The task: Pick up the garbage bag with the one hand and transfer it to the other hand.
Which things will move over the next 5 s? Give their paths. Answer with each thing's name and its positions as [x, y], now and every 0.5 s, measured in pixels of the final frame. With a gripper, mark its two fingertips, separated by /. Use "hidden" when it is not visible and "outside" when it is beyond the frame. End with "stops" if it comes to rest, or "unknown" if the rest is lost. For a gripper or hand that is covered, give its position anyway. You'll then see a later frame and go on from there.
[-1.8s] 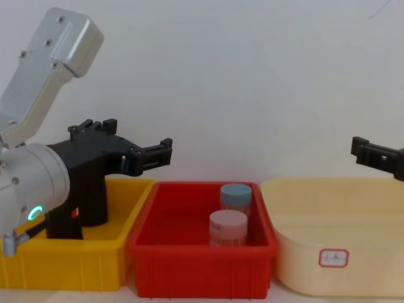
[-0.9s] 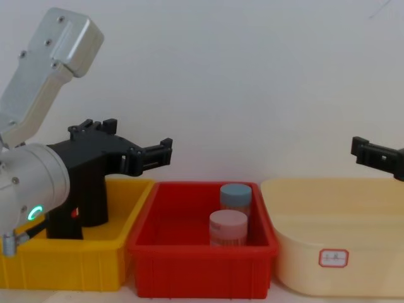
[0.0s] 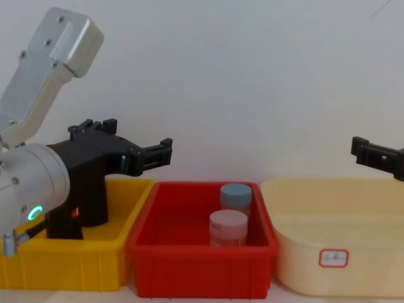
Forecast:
left gripper: [167, 151]/[110, 129] [167, 151]/[110, 129] [171, 146]/[115, 125] [148, 139]/[94, 122] [124, 131]/[73, 118] [90, 142]/[37, 133] [61, 159]/[11, 153] [55, 177]/[11, 171] [69, 182]/[22, 178] [88, 187]/[39, 182] [97, 189]/[62, 185]

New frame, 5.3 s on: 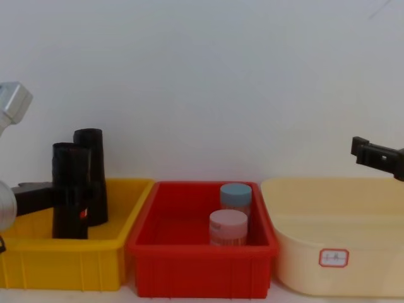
pink-lidded toothpick jar: [228, 241] [228, 241] [228, 241] [228, 241] [228, 241] [228, 241] [228, 241] [229, 241] [229, 240] [230, 240] [230, 223]
right gripper: [357, 146]/[403, 134] [352, 146]/[403, 134] [304, 155]/[351, 146] [244, 167]/[286, 161] [197, 181]/[234, 173] [185, 197]/[219, 186] [194, 214]/[224, 201] [201, 219]/[224, 208] [207, 224]/[224, 215] [211, 228]/[223, 220] [212, 209]/[224, 203]

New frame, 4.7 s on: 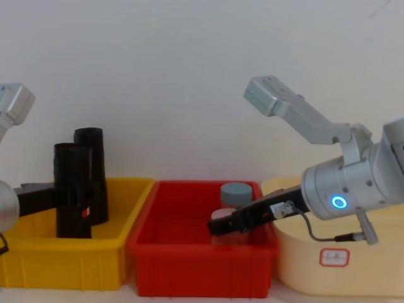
black garbage bag roll: [73, 199] [73, 199] [73, 199] [73, 199] [73, 199] [73, 199] [78, 179] [88, 138] [115, 80] [156, 68] [190, 68]
pink-lidded toothpick jar: [230, 240] [230, 211] [262, 142] [339, 116] [378, 143] [369, 199] [352, 230] stops
left gripper: [96, 190]/[80, 186] [96, 190]/[80, 186] [96, 190]/[80, 186] [96, 190]/[80, 186] [96, 190]/[80, 186] [96, 190]/[80, 186] [100, 168]/[84, 165] [110, 125]/[94, 125] [136, 67]/[120, 69] [176, 53]/[161, 57] [210, 52]/[196, 56]
right gripper: [211, 228]/[223, 220] [212, 196]/[225, 191] [247, 125]/[261, 123] [326, 98]/[341, 97] [368, 125]/[383, 122] [381, 139]/[402, 135] [379, 142]/[403, 138] [379, 144]/[403, 138] [374, 142]/[403, 136] [351, 134]/[399, 125] [327, 135]/[373, 124]

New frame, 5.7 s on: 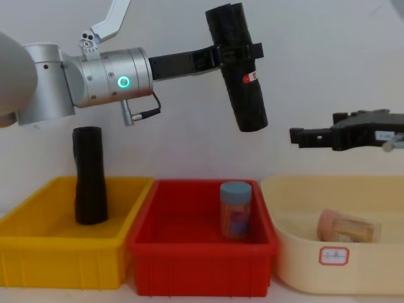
black garbage bag roll: [238, 67] [240, 66] [240, 66] [241, 66] [241, 66] [241, 66] [241, 66] [241, 66] [240, 67] [249, 70] [299, 87]
left gripper: [258, 51]/[245, 54] [261, 49]/[247, 54] [262, 49]/[248, 53] [263, 49]/[248, 53] [263, 49]/[249, 53] [263, 49]/[249, 53] [263, 49]/[249, 53] [263, 49]/[249, 53] [265, 48]/[246, 54] [268, 47]/[242, 56] [268, 47]/[241, 57]
right gripper: [294, 136]/[338, 121] [270, 128]/[310, 112] [254, 121]/[293, 102] [237, 115]/[275, 92] [224, 110]/[261, 85] [222, 111]/[258, 88] [223, 110]/[255, 91] [227, 109]/[248, 96] [229, 108]/[244, 99] [241, 109]/[257, 99] [300, 110]/[323, 101]

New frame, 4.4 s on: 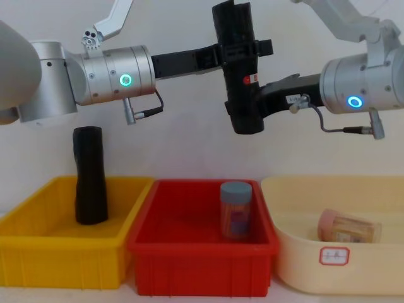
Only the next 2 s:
black garbage bag roll: [239, 67] [289, 83] [340, 100] [383, 202] [388, 222]
pink-lidded toothpick jar: [349, 229] [349, 229] [349, 229] [342, 232] [342, 233]
right gripper: [229, 109]/[244, 99] [288, 110]/[310, 100] [347, 112]/[376, 102] outside outside

